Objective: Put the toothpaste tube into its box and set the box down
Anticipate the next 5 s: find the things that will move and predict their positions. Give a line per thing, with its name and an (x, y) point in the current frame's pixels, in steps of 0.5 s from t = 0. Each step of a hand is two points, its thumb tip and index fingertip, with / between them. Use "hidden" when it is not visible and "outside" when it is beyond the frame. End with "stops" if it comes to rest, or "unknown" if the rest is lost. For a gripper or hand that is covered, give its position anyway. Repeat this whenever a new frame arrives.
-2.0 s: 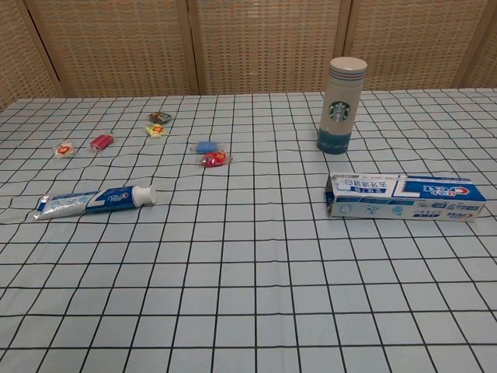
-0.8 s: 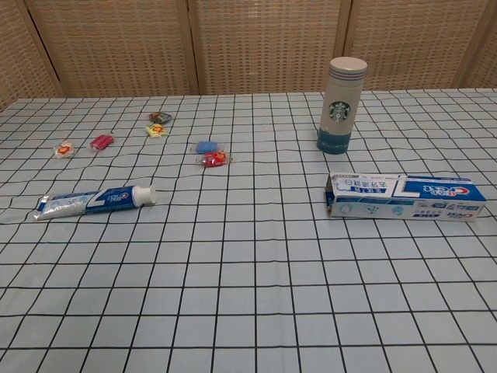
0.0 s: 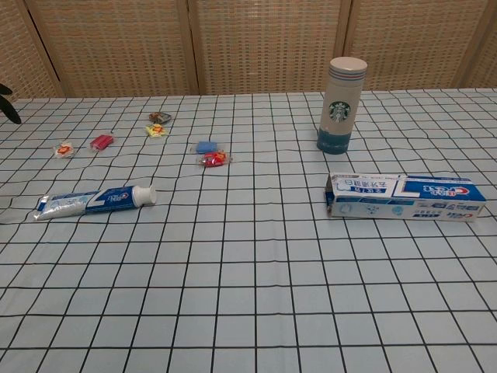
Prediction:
toothpaste tube: (96, 202) (96, 202) (96, 202) (97, 199) (101, 169) (81, 117) (48, 79) (29, 74) (16, 75) (19, 77) (21, 67)
blue and white toothpaste box: (405, 197) (405, 197) (405, 197) (405, 197) (405, 197) (405, 197) (405, 197) (405, 197) (405, 197) (405, 197) (388, 194)
left robot hand: (0, 165)/(19, 123) (57, 198)/(74, 162) (78, 212)/(91, 180) (92, 210)/(101, 186) (99, 180)/(107, 157) (79, 130)/(88, 103) (48, 90)/(59, 62) (30, 84)/(43, 56) (17, 85)/(30, 58) (21, 88)/(34, 60) (22, 78)/(34, 49)
right robot hand: outside outside outside outside outside outside outside (456, 213)/(417, 149) (425, 206)/(396, 154) (425, 221)/(401, 178) (399, 214)/(391, 178)

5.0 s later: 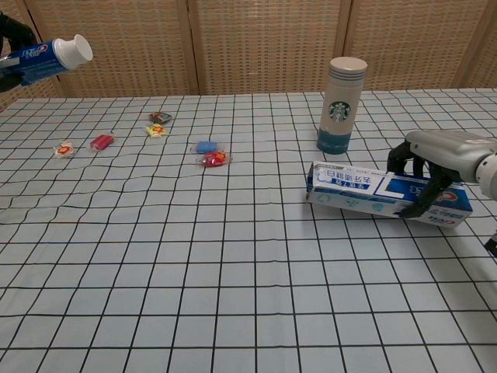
toothpaste tube: (21, 67) (42, 53) (57, 34) (78, 34) (96, 28) (120, 24) (145, 35) (162, 40) (166, 44) (175, 48) (189, 47)
blue and white toothpaste box: (388, 194) (356, 169) (337, 138) (324, 111) (328, 92) (334, 85) (333, 91) (328, 94) (328, 97) (327, 100) (320, 99)
left robot hand: (22, 78)/(34, 49) (36, 64)/(54, 36) (45, 44)/(71, 18) (70, 42)/(99, 21) (95, 35)/(123, 16) (119, 32)/(147, 15) (146, 42)/(171, 25) (162, 48)/(185, 29) (166, 52)/(189, 33) (175, 56)/(198, 39) (189, 55)/(212, 38)
right robot hand: (399, 214)/(391, 178) (370, 194)/(362, 153) (353, 164)/(345, 121) (339, 137)/(333, 94) (343, 117)/(337, 75) (348, 110)/(342, 67) (348, 117)/(341, 74) (343, 121)/(337, 77) (343, 123)/(336, 79) (342, 126)/(335, 82) (336, 127)/(330, 82)

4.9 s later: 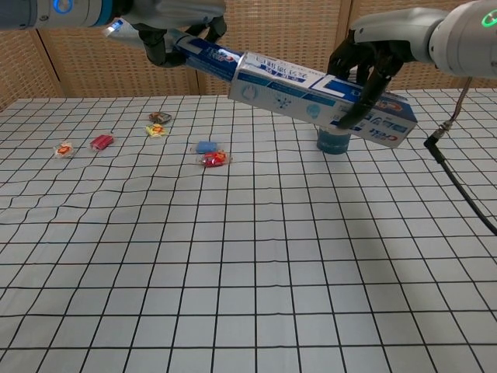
toothpaste tube: (186, 49) (200, 37) (243, 2) hidden hidden hidden hidden hidden hidden hidden hidden
blue and white toothpaste box: (322, 99) (315, 98) (318, 87) (320, 62) (339, 41) (375, 36) (409, 77) (457, 140) (480, 192) (489, 222) (489, 223)
left robot hand: (186, 58)/(210, 40) (198, 47)/(221, 30) outside outside outside outside (74, 50)/(112, 20) (55, 99)/(90, 69) (31, 134)/(66, 103) (11, 150)/(45, 117) outside
right robot hand: (338, 126)/(331, 82) (330, 129)/(327, 82) (329, 122)/(332, 73) (327, 99)/(339, 53) (339, 81)/(356, 38) (369, 71)/(390, 31) (412, 114)/(421, 66) (465, 167)/(460, 122) (493, 215)/(478, 173) (495, 239)/(483, 189) (495, 218)/(478, 149)

